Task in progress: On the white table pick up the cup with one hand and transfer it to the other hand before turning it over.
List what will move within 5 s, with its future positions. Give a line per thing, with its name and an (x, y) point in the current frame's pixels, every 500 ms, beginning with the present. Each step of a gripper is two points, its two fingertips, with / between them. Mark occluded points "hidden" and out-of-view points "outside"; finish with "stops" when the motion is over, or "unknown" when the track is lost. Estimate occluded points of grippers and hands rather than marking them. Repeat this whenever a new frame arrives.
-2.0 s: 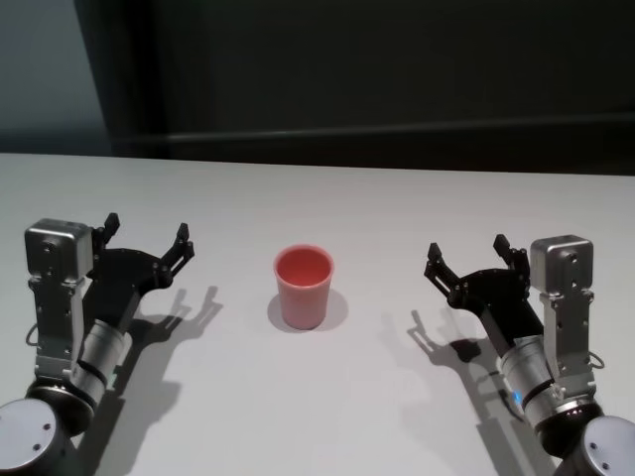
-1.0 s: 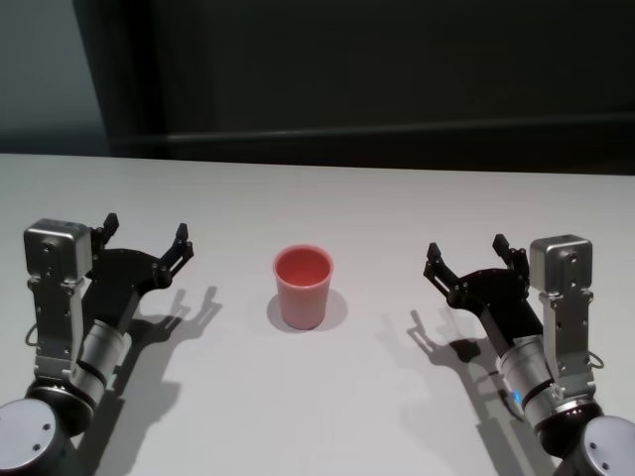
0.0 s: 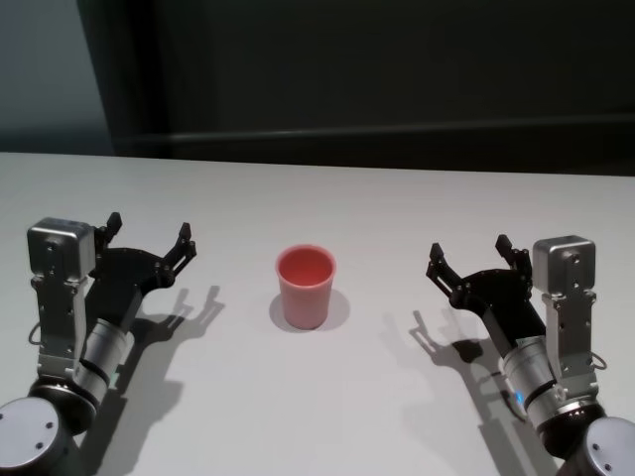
robot's left gripper: (116, 218)/(181, 227) (116, 218)/(181, 227) (116, 218)/(181, 227) (116, 218)/(181, 227) (116, 218)/(181, 227) (118, 217)/(182, 228) (122, 208)/(187, 227) (127, 187)/(189, 221) (143, 163)/(197, 212) (177, 149)/(214, 213) (217, 157)/(231, 227)

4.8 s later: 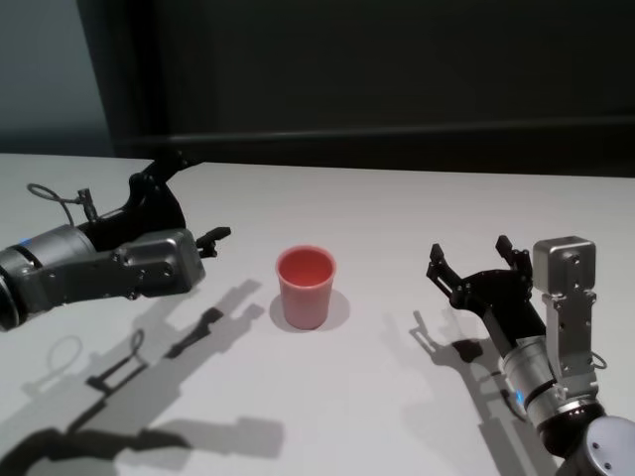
robot's left gripper: (202, 151)/(225, 220) (236, 168)/(235, 237) (256, 192)/(236, 256) (275, 212)/(243, 270) (290, 227)/(251, 279) (299, 244)/(254, 291) (311, 257)/(262, 300) (316, 263)/(267, 303) (315, 266)/(264, 303) (316, 271)/(262, 304) (314, 275)/(260, 306)

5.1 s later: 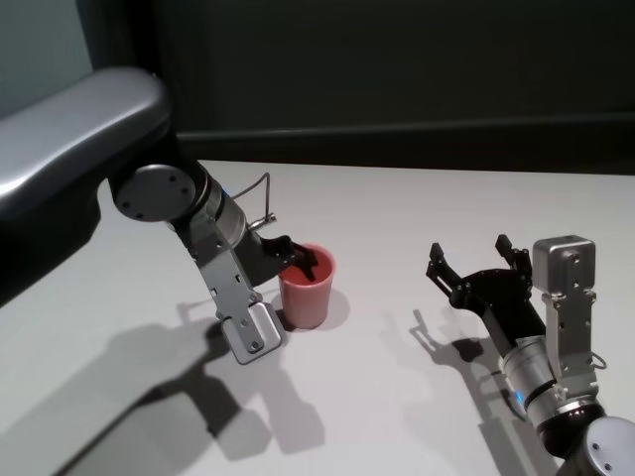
pink plastic cup: (304, 285) (304, 285) (304, 285) (303, 285) (299, 277) (299, 276) (299, 276) (302, 280) (308, 281) (316, 272) (320, 255)
robot's left gripper: (314, 275)/(260, 305) (311, 274)/(257, 304) (306, 276)/(261, 302) (297, 282)/(271, 296) (287, 286)/(279, 290) (284, 286)/(281, 288) (284, 286)/(281, 289) (289, 288)/(285, 291) (296, 293)/(292, 295) (306, 289)/(302, 293) (313, 279)/(310, 283)

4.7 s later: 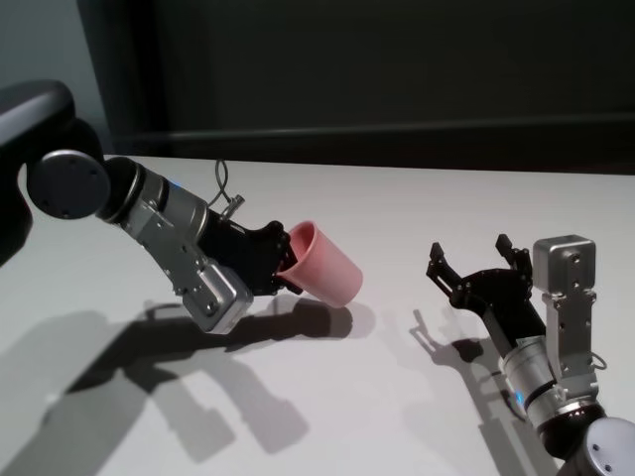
pink plastic cup: (319, 265) (321, 249) (322, 234) (325, 219) (331, 208) (337, 197) (340, 184) (336, 170) (333, 159) (336, 144) (341, 129)
robot's left gripper: (309, 285)/(306, 289) (315, 275)/(312, 279) (317, 259)/(315, 263) (322, 241)/(320, 245) (328, 232)/(327, 237) (334, 225)/(333, 230) (339, 209)/(339, 215) (338, 196)/(338, 201) (338, 184)/(338, 189) (341, 169)/(341, 174) (345, 156)/(345, 162)

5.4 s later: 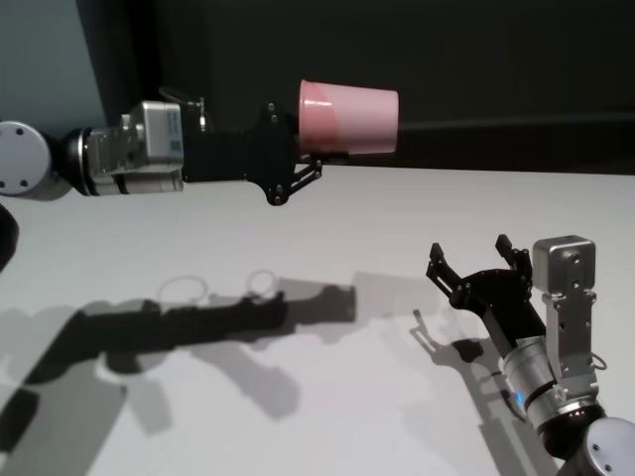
robot's right gripper: (436, 244)/(498, 238) (436, 244)/(498, 238) (436, 244)/(498, 238) (436, 244)/(498, 238) (436, 244)/(498, 238) (439, 248)/(500, 243) (457, 249)/(514, 248) (466, 243)/(519, 249) (463, 234)/(509, 244) (466, 223)/(504, 237) (461, 215)/(489, 233)

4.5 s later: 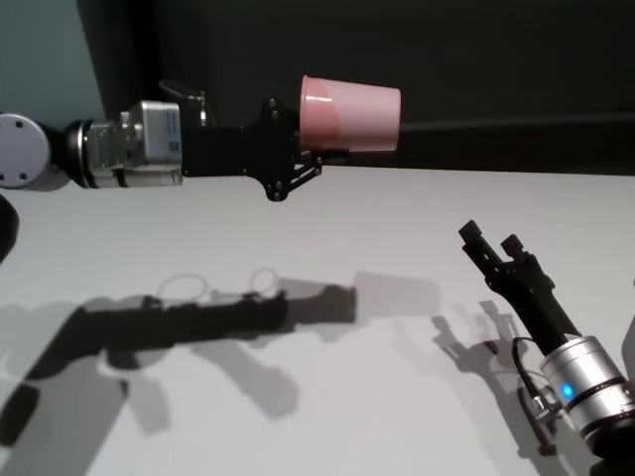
robot's right gripper: (466, 223)/(504, 237) (461, 215)/(489, 233) (458, 205)/(475, 227) (465, 183)/(473, 209) (464, 159)/(465, 185) (447, 139)/(443, 167) (429, 123)/(422, 152) (418, 109)/(410, 138) (413, 97)/(405, 127) (413, 94)/(406, 125) (407, 97)/(402, 128)

